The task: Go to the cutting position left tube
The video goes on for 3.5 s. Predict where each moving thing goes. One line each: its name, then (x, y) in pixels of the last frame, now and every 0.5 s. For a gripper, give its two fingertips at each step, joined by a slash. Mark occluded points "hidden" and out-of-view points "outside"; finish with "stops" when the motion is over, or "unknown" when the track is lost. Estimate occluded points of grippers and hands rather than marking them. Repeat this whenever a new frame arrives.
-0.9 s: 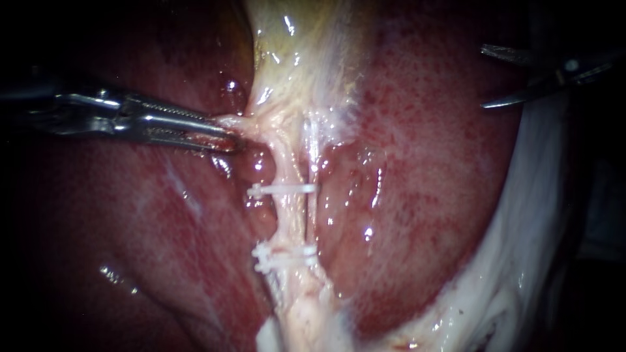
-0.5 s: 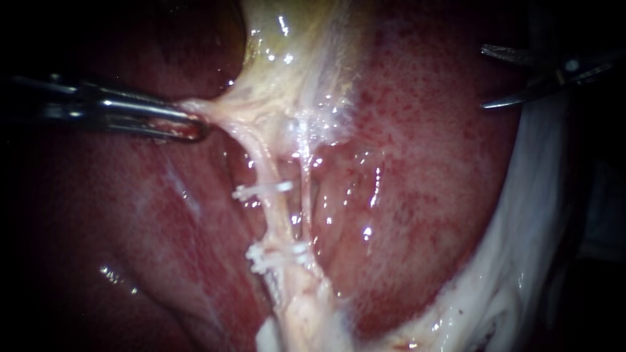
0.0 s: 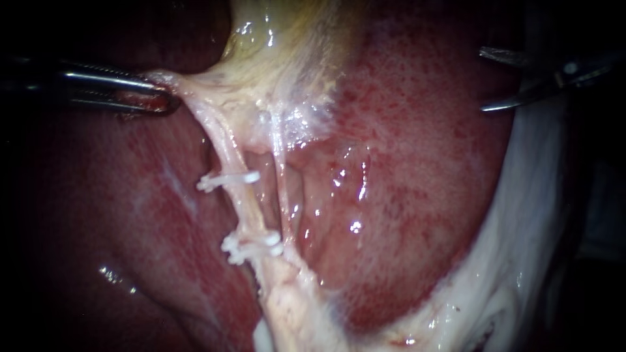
left gripper: (176, 96)/(172, 109) (176, 97)/(172, 110) (177, 98)/(173, 112) (179, 99)/(175, 113) (181, 101)/(177, 114) (183, 103)/(179, 116) stops
right gripper: (479, 52)/(481, 110) (384, 129)/(384, 187) (306, 185)/(307, 240) (268, 202)/(270, 250) (253, 207)/(249, 251) (214, 204)/(216, 248) (188, 206)/(193, 250) (176, 207)/(181, 252)

